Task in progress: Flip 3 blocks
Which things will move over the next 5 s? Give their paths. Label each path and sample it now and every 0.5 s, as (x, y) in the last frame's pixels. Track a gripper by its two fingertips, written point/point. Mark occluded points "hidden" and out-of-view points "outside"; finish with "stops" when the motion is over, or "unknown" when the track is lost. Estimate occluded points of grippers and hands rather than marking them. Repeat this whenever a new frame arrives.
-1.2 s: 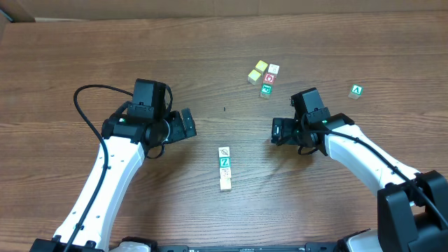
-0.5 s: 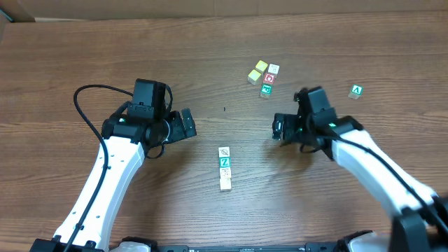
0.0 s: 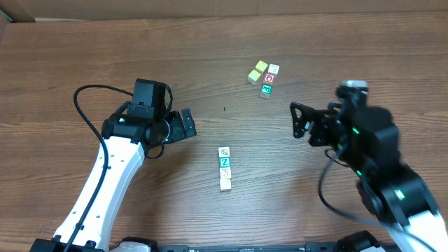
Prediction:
robot's left gripper: (159, 136)/(192, 125) (159, 136)/(192, 125) (159, 135)/(192, 125) (159, 136)/(192, 125) (159, 136)/(192, 125) (159, 136)/(192, 125) (159, 136)/(192, 125) (159, 136)/(192, 125) (158, 134)/(191, 124) (128, 133)/(167, 126) (95, 184)/(135, 176)
robot's right gripper: (292, 105)/(327, 105) (372, 116)/(413, 118) (399, 137)/(446, 126) (363, 138)/(400, 130) (338, 136)/(370, 134) (318, 146)/(355, 138) stops

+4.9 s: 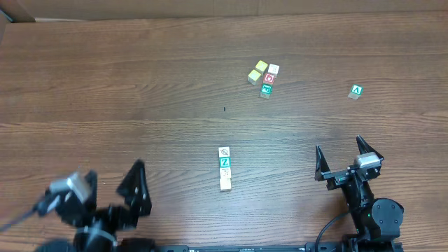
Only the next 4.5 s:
robot's left gripper: (98, 174)/(138, 166) (100, 198)/(139, 192) (80, 149)/(122, 155) (83, 142)/(121, 145) (117, 147)/(148, 139) (126, 150)/(161, 146) (130, 149)/(165, 147) stops

